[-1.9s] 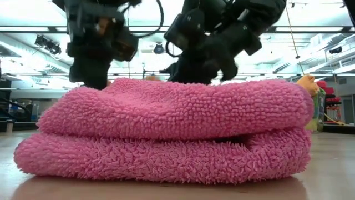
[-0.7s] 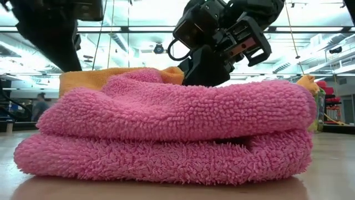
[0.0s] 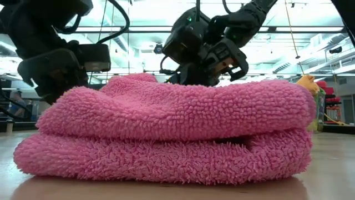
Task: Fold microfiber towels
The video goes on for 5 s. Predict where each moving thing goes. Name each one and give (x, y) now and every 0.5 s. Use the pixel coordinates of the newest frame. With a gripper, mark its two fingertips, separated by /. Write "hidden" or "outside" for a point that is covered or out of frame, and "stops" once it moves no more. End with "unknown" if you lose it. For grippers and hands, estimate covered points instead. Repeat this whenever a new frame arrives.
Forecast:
robot's left gripper: (92, 132)/(92, 132) (90, 133)/(89, 132) (93, 130)/(92, 130) (91, 125)/(89, 123) (114, 77)/(115, 74) (124, 122)/(124, 122) (124, 138)/(124, 137) (123, 135)/(123, 135) (78, 108)/(77, 107) (122, 105)/(122, 104) (125, 104)/(126, 103)
robot's right gripper: (165, 107)/(165, 108) (153, 90)/(153, 91) (143, 116)/(143, 116) (146, 126)/(145, 127) (147, 126)/(146, 129) (147, 125)/(147, 129) (160, 90)/(156, 95) (142, 128)/(139, 130) (146, 131)/(143, 133) (145, 117)/(143, 119) (137, 107)/(137, 108)

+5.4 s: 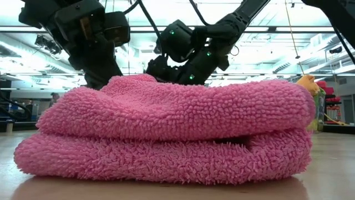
orange microfiber towel: hidden hidden hidden hidden hidden hidden hidden hidden hidden (193, 92) (224, 80)
robot's left gripper: (128, 93)/(128, 93) (98, 112)/(98, 111) (102, 115)/(102, 114) (99, 118)/(99, 118) (97, 122)/(97, 122) (94, 132)/(94, 132) (94, 135)/(93, 135) (99, 134)/(99, 134) (98, 117)/(98, 117) (93, 84)/(93, 82) (92, 83)/(92, 81)
robot's right gripper: (148, 130)/(149, 129) (151, 104)/(147, 106) (166, 124)/(146, 108) (162, 131)/(144, 111) (164, 90)/(165, 99) (156, 112)/(167, 125) (147, 115)/(160, 128) (140, 126)/(152, 137) (152, 129)/(153, 129) (180, 91)/(180, 91) (229, 68)/(229, 69)

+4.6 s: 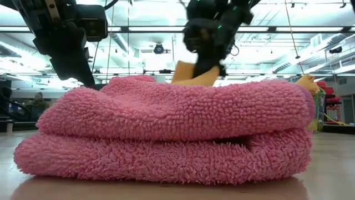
orange microfiber towel: (193, 92) (227, 81) (239, 87) (246, 90) hidden hidden hidden hidden hidden hidden hidden
robot's left gripper: (92, 84)/(92, 82) (92, 83)/(92, 81) (92, 83)/(92, 82) (91, 84)/(90, 84) (90, 85)/(90, 84) (90, 85)/(90, 84) (94, 81)/(94, 78) (95, 80)/(95, 77) (87, 60)/(86, 55) (38, 33)/(35, 27) (25, 30)/(22, 25)
robot's right gripper: (191, 84)/(191, 84) (232, 65)/(232, 65) (247, 69)/(247, 69) (246, 95)/(246, 95) (250, 107)/(250, 107) (256, 110)/(258, 110) (250, 90)/(255, 90) (235, 50)/(235, 63) (226, 21)/(221, 52) (183, 54)/(185, 83) (166, 92)/(170, 126)

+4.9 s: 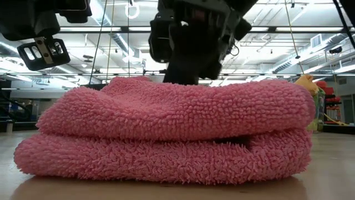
pink microfiber towel: (165, 132) (177, 136) (192, 134) (221, 110) (251, 86) (273, 77) (284, 79) (287, 85) (289, 89) stops
robot's left gripper: (24, 29)/(21, 24) (25, 29)/(23, 26) (24, 28)/(23, 26) (24, 29)/(21, 24) (24, 29)/(21, 24) (24, 29)/(21, 24) (23, 28)/(22, 25) (23, 28)/(22, 26) (22, 28)/(20, 24) (40, 20)/(38, 16) outside
robot's right gripper: (162, 93)/(166, 120) (171, 126)/(171, 150) (194, 154)/(192, 158) (233, 103)/(232, 105) (246, 68)/(245, 69) (274, 68)/(275, 69) (284, 75)/(284, 76) (299, 103)/(299, 104) (285, 84)/(287, 85) (250, 48)/(254, 55) (250, 3)/(250, 11)

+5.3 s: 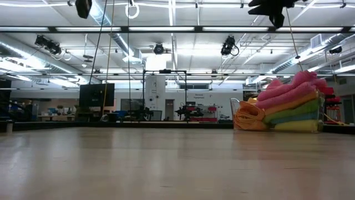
robot's left gripper: outside outside (80, 32)/(80, 31) (86, 34)/(86, 34) (94, 52)/(94, 52) (95, 56)/(95, 55) (94, 60)/(95, 59) stops
robot's right gripper: (248, 5)/(248, 12) (244, 25)/(243, 29) (245, 32)/(245, 36) (242, 28)/(242, 30) (252, 46)/(252, 49) (251, 51)/(251, 54) (258, 88)/(258, 89) (262, 54)/(261, 56) (275, 42)/(273, 45) (278, 51)/(277, 54) (278, 52)/(277, 54)

